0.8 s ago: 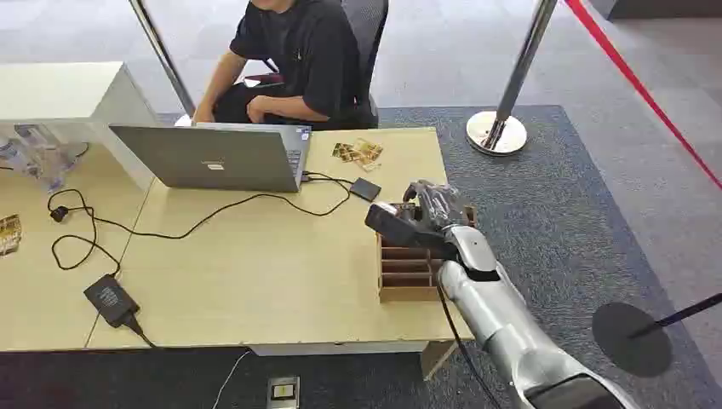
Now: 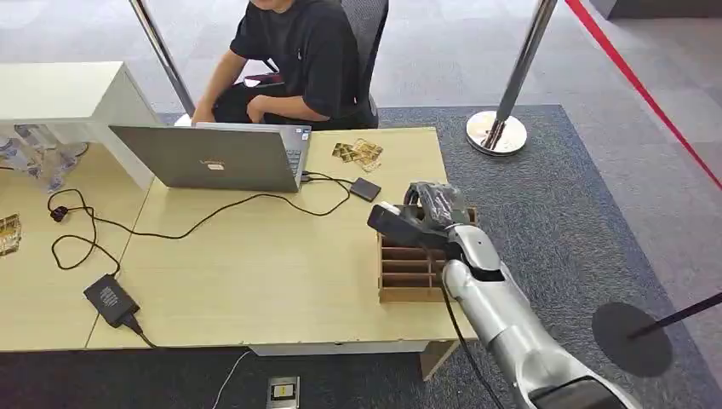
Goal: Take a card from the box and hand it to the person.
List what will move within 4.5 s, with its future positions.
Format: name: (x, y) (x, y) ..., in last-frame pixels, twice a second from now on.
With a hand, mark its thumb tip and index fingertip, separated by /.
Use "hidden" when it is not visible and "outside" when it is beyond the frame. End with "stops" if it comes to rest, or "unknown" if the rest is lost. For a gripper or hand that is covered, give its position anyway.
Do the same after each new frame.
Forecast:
small gold card: hidden hidden hidden hidden (410, 169) (399, 158) (387, 148) (380, 146) (376, 148) (378, 153)
five-fingered robot hand: (411, 210)/(407, 203) (413, 208)/(411, 201) (418, 200)/(416, 193) (424, 183)/(422, 176) (422, 170)/(422, 162) (410, 161)/(411, 153) (398, 152)/(399, 144) (389, 151)/(389, 143) (377, 158)/(384, 138) (362, 182)/(393, 115)
human hand on the right: (249, 112)/(255, 122) (249, 112)/(255, 122) (249, 112)/(255, 122) (249, 112)/(255, 122) (265, 113)/(268, 124) (303, 115)/(299, 129) (341, 117)/(331, 135) (358, 131)/(347, 146) (370, 145)/(358, 157) (377, 147)/(365, 162)

